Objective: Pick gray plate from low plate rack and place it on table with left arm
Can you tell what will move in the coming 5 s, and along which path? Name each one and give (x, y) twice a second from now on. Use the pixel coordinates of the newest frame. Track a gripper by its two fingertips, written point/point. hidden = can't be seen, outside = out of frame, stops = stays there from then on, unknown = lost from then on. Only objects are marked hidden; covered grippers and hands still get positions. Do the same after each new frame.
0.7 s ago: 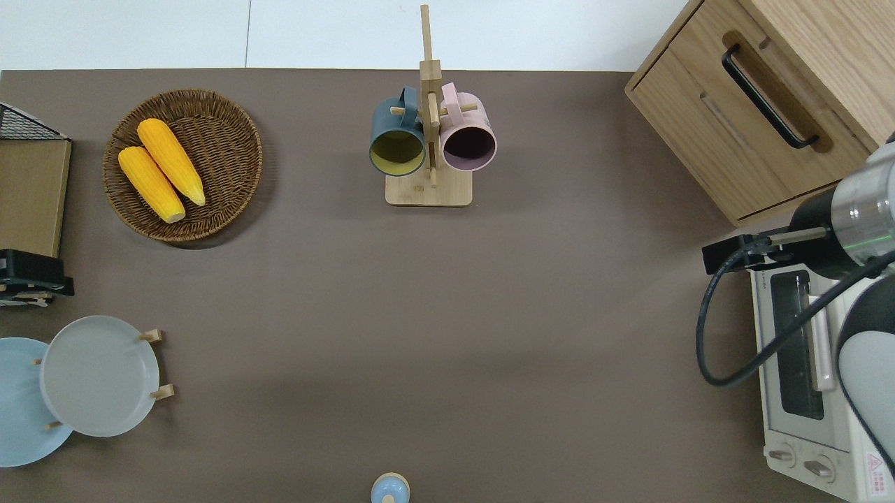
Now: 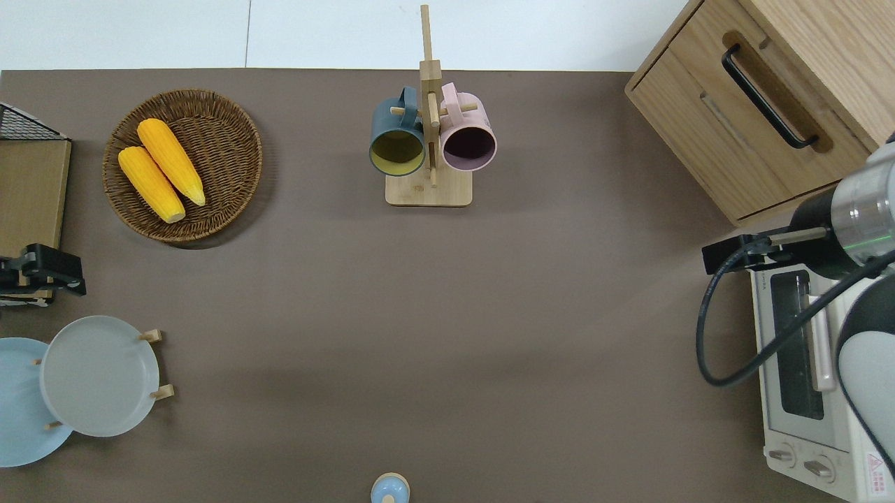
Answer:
left gripper: (83, 278)/(85, 293) (99, 317)/(99, 333) (115, 356)/(113, 373) (107, 365)/(107, 384) (97, 363)/(95, 378) (79, 358)/(77, 373) (74, 358)/(73, 372) (82, 358)/(81, 378) (87, 358)/(86, 376) (81, 356)/(80, 371) (71, 352)/(69, 368)

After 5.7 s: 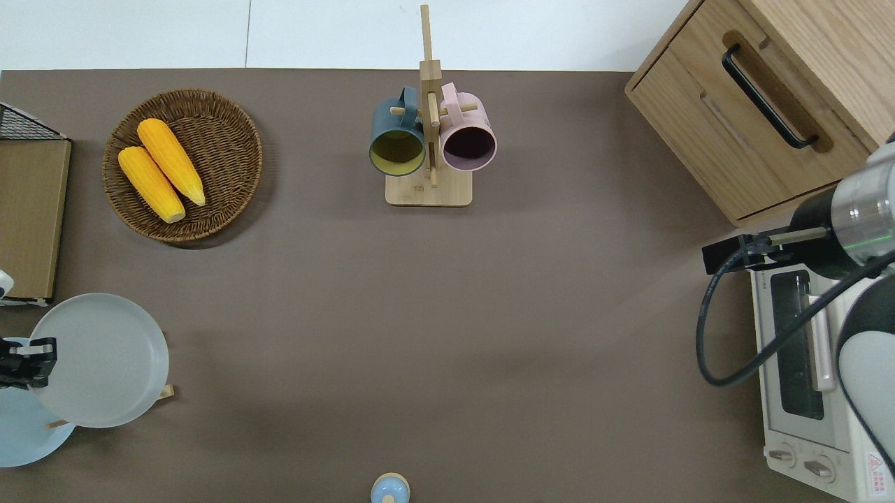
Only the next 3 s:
gray plate: (99, 361) (165, 338) (213, 342) (224, 349) (235, 355) (242, 359) (242, 359)
left gripper: (56, 348)/(55, 363) (118, 347)/(120, 362) (173, 355)/(175, 369) (188, 360)/(189, 373) (202, 364)/(204, 377) (196, 356)/(199, 369) (158, 326)/(161, 341)

